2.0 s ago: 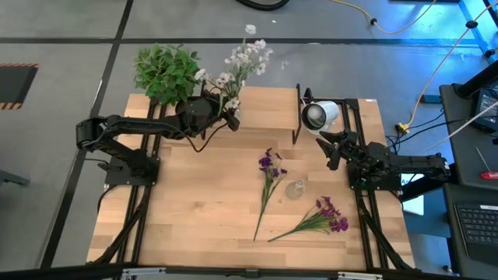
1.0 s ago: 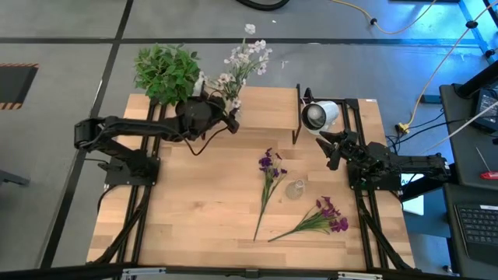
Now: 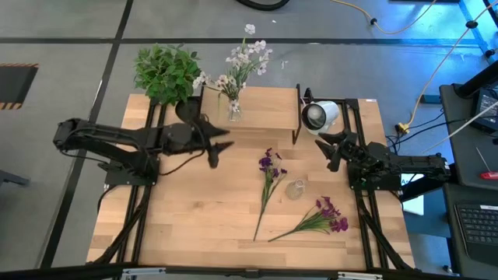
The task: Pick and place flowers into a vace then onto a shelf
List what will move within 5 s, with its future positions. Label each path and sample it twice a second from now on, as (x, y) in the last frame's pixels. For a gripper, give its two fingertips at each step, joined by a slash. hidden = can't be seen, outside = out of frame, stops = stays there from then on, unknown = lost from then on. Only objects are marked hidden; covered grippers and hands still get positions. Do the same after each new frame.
robot's left gripper: (231, 133)/(234, 143) (242, 174)/(243, 178) (255, 195)/(256, 198) (256, 197)/(256, 197) (243, 202)/(243, 203) (233, 197)/(233, 197) stops
robot's right gripper: (315, 141)/(318, 134) (314, 145)/(316, 138) (314, 149)/(315, 140) (317, 145)/(318, 138) (297, 162)/(297, 160) (299, 222)/(299, 222) (294, 231)/(295, 231) (295, 237)/(297, 236) (295, 239)/(297, 237) (289, 240)/(292, 237) (288, 241)/(297, 232)

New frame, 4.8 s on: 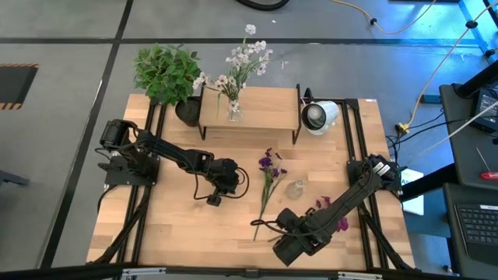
magenta flower sprig: (320, 220) (320, 220) (319, 220) (319, 219) (317, 219) (312, 219) (310, 220) (300, 223) (291, 187) (298, 159) (310, 136)
robot's right gripper: (290, 239)/(297, 231) (293, 231)/(306, 232) (293, 230)/(304, 232) (291, 228)/(302, 231) (301, 239)/(309, 240) (307, 242)/(310, 242) (310, 244)/(310, 244) (300, 253)/(300, 253) (280, 229)/(281, 229) (277, 183)/(277, 183) (291, 163)/(291, 163)

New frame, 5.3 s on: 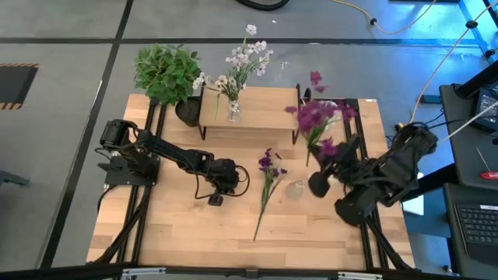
magenta flower sprig: (317, 122) (317, 131) (317, 140) (317, 149) (313, 153) (307, 156) (300, 160) (294, 164) (293, 166) stops
robot's right gripper: (309, 149)/(310, 148) (319, 147)/(319, 147) (311, 167)/(311, 167) (308, 169)/(308, 168) (305, 171)/(305, 171) (300, 172)/(300, 171) (297, 176)/(297, 176) (295, 181)/(295, 181) stops

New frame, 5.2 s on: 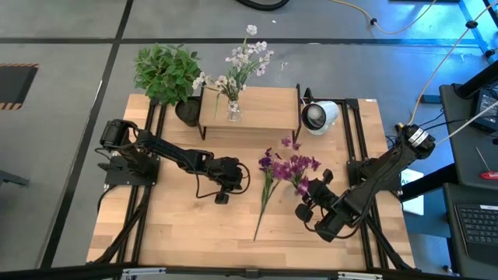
magenta flower sprig: (295, 170) (303, 177) (305, 169) stops
dark purple flower sprig: (269, 180) (269, 180) (269, 180) (269, 180) (269, 180) (269, 180) (269, 180) (271, 182) (277, 185) (279, 188) (268, 172)
robot's left gripper: (241, 189)/(241, 189) (241, 189)/(241, 189) (241, 188)/(241, 189) (240, 195)/(239, 199) (254, 197)/(253, 202) (269, 207)/(271, 214) (265, 209)/(269, 215) (259, 211)/(263, 216) (254, 214)/(257, 216) (251, 213)/(251, 213) (241, 197)/(241, 197)
robot's right gripper: (294, 185)/(297, 181) (301, 186)/(304, 182) (308, 191)/(312, 187) (320, 208)/(323, 205) (337, 201)/(340, 197) (343, 193)/(345, 189) (340, 197)/(342, 192) stops

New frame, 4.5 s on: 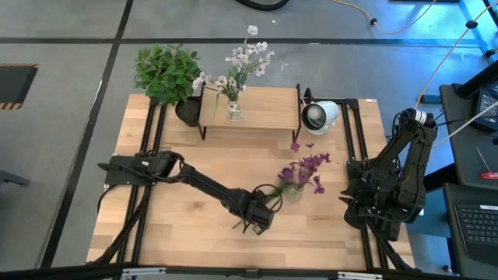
dark purple flower sprig: (279, 188) (268, 172) (270, 139) (277, 142) (264, 172) (231, 163) (242, 153) (263, 142) (273, 143) (283, 144) (293, 149)
robot's left gripper: (251, 213)/(251, 213) (241, 197)/(241, 197) (234, 176)/(234, 176) (258, 168)/(258, 168) (275, 187)/(275, 187) (265, 185)/(265, 185) (269, 179)/(269, 179) (278, 171)/(278, 171) (287, 171)/(287, 172) (294, 173)/(294, 173) (298, 178)/(298, 178)
robot's right gripper: (340, 198)/(342, 194) (340, 198)/(342, 194) (340, 200)/(342, 195) (334, 197)/(336, 193) (330, 196)/(333, 192) (330, 198)/(332, 194) (329, 199)/(332, 196) (328, 204)/(330, 200) stops

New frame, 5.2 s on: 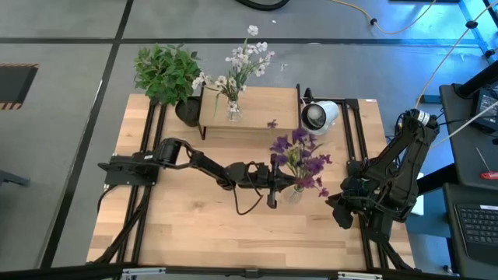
magenta flower sprig: (309, 173) (312, 177) (314, 179) (310, 184) (306, 176) (305, 174) stops
dark purple flower sprig: (297, 153) (308, 165) (310, 168) (308, 165) (304, 163) (302, 162) stops
robot's left gripper: (299, 181)/(299, 181) (300, 187)/(300, 187) (299, 190)/(299, 190) (299, 185)/(299, 190) (300, 183)/(299, 190) (299, 180)/(299, 191) (298, 176)/(299, 186) (281, 176)/(281, 186) (247, 174)/(248, 184) (217, 175)/(218, 183) (197, 164)/(199, 172)
robot's right gripper: (326, 203)/(329, 199) (326, 202)/(329, 199) (326, 202)/(329, 199) (326, 202)/(329, 199) (326, 202)/(329, 199) (326, 202)/(329, 199) (326, 202)/(329, 199) (326, 203)/(328, 199) (323, 199)/(325, 195) (309, 201)/(314, 194) (297, 195)/(303, 186)

